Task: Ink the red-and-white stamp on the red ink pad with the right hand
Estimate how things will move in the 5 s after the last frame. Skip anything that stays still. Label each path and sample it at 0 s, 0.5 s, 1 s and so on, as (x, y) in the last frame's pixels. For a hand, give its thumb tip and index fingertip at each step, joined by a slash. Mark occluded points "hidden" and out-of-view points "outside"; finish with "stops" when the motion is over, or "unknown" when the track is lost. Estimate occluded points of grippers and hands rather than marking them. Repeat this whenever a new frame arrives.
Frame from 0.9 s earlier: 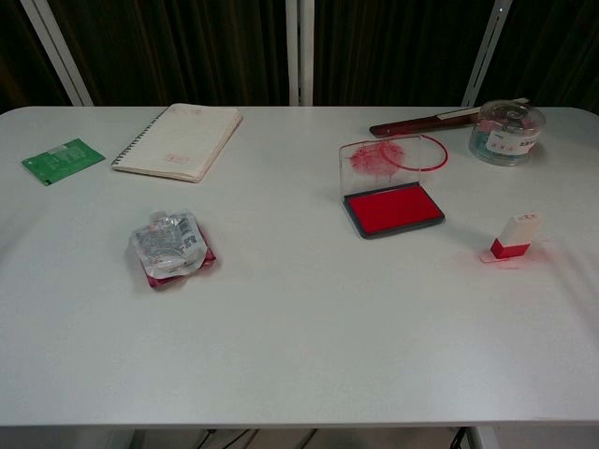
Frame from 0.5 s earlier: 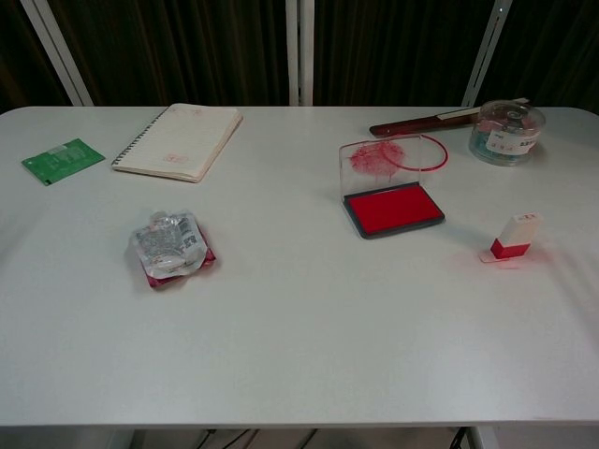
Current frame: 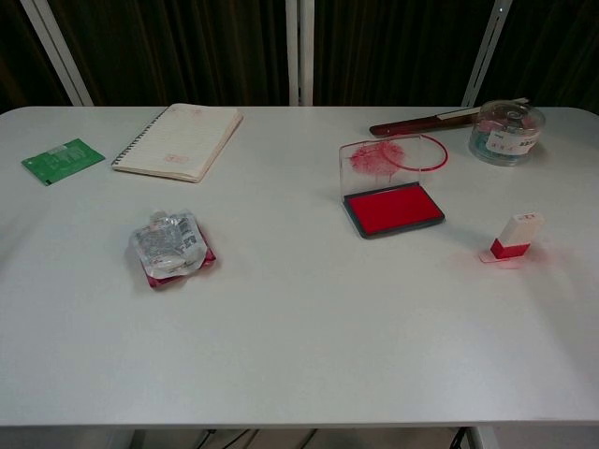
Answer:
red-and-white stamp: (516, 236) (516, 236) (516, 236) (516, 236) (516, 236) (516, 234) (516, 233) (515, 231) (509, 199) (455, 172) (430, 183)
right robot hand: outside (592, 220)/(539, 123) (539, 239)/(491, 166) (524, 245)/(490, 199) (521, 239)/(505, 213) (518, 236)/(508, 217) (517, 234)/(510, 220) (515, 232)/(508, 218) (508, 200)/(501, 186) (452, 169)/(445, 158) (425, 179)/(418, 170)

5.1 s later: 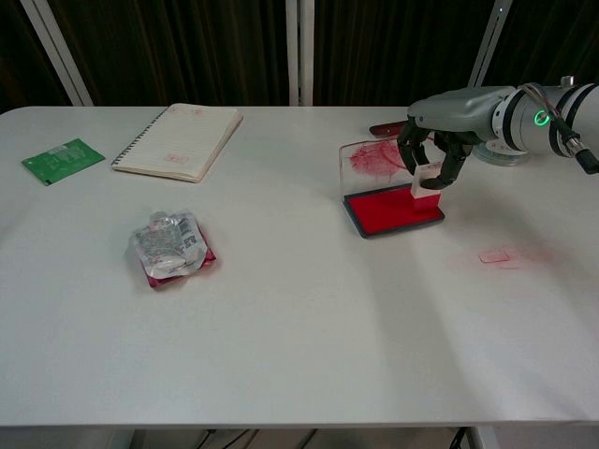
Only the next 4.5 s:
red-and-white stamp: (427, 187) (418, 193) (417, 193) (433, 197) (478, 208) (493, 230) (494, 239) stops
right robot hand: (421, 183)/(415, 174) (413, 191)/(406, 181) (410, 194)/(403, 184) (427, 199)/(420, 188) (473, 209)/(466, 196) (490, 230)/(482, 217) (492, 240)/(483, 228) (498, 243)/(476, 227) (508, 239)/(461, 192) outside

